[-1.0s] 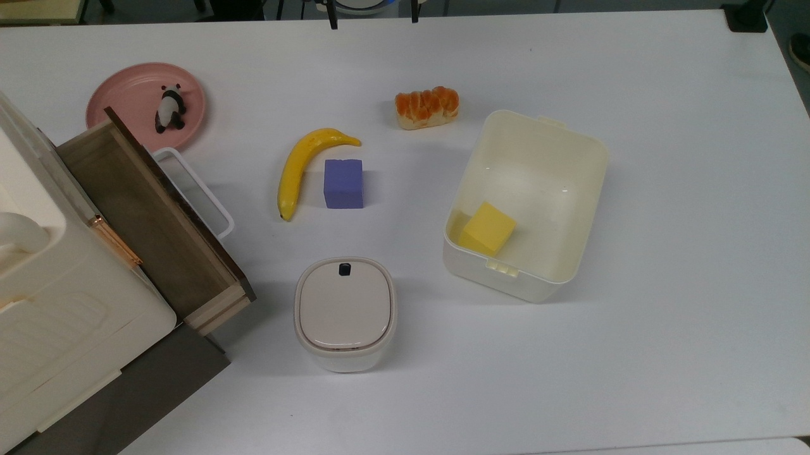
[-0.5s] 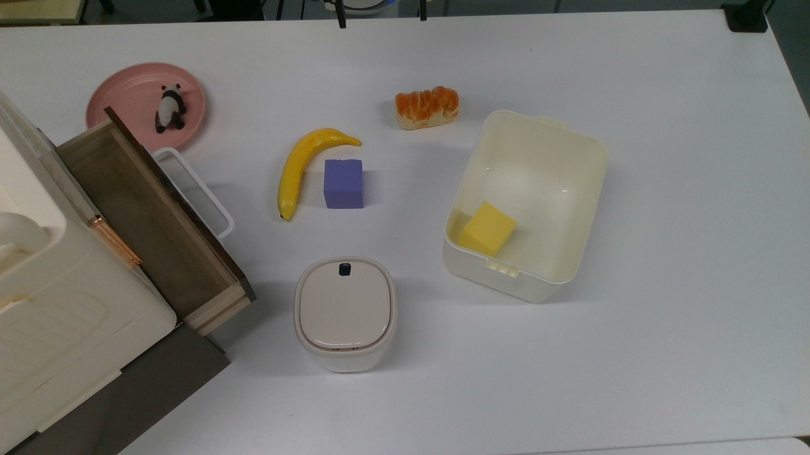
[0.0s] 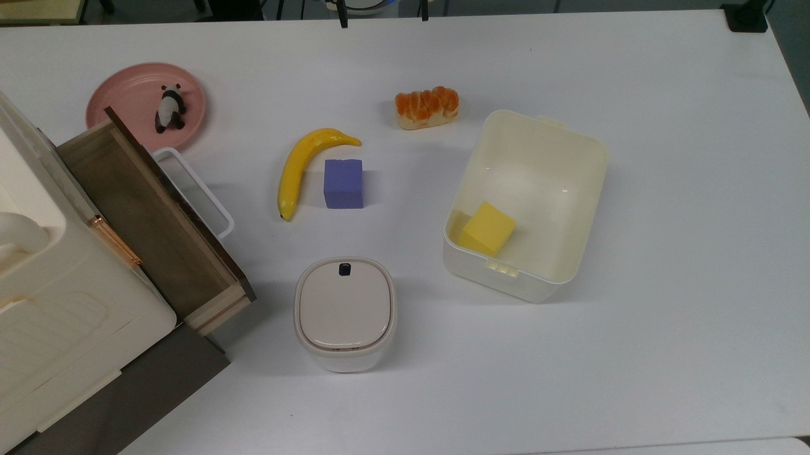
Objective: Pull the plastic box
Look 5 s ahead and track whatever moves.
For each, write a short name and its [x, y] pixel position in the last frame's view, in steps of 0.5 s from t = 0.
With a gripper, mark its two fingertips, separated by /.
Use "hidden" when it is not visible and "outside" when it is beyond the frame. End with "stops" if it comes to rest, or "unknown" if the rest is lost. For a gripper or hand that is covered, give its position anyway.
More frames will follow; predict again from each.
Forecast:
cream plastic box: [526, 206] [526, 206] [526, 206] [526, 206] [526, 206] [526, 206] [526, 206] [526, 206] [523, 204] [515, 202] [489, 199]
yellow cube: [486, 230] [486, 230] [486, 230] [486, 230] [486, 230] [486, 230] [486, 230] [486, 230] [485, 229] [477, 227] [454, 224]
gripper: [348, 23]/[420, 16] [363, 33]/[437, 25] [389, 46]/[459, 26] [455, 91]/[508, 57] [476, 132]/[508, 88] [497, 179]/[514, 134] [490, 191]/[504, 145] [473, 196]/[489, 152] [465, 197]/[482, 153] [456, 198]/[474, 154] [430, 198]/[449, 154]

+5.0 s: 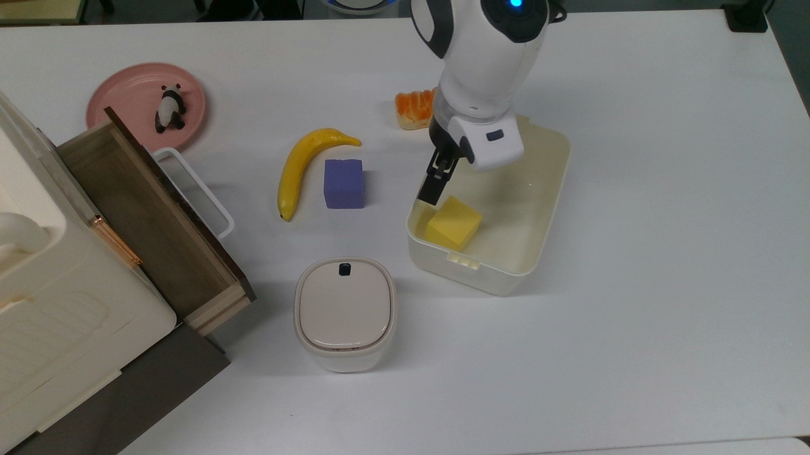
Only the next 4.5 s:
cream plastic box: [489, 198] [471, 197] [463, 195] stops
yellow cube: [453, 224] [437, 223] [429, 220] stops
gripper: [429, 198]/[448, 154] [410, 196]/[430, 152] [404, 192]/[423, 147] [406, 191]/[425, 146] [410, 183]/[440, 143] [394, 135]/[446, 110] [309, 90]/[379, 93] [305, 62]/[376, 70] [322, 45]/[393, 48] [333, 32]/[404, 33]

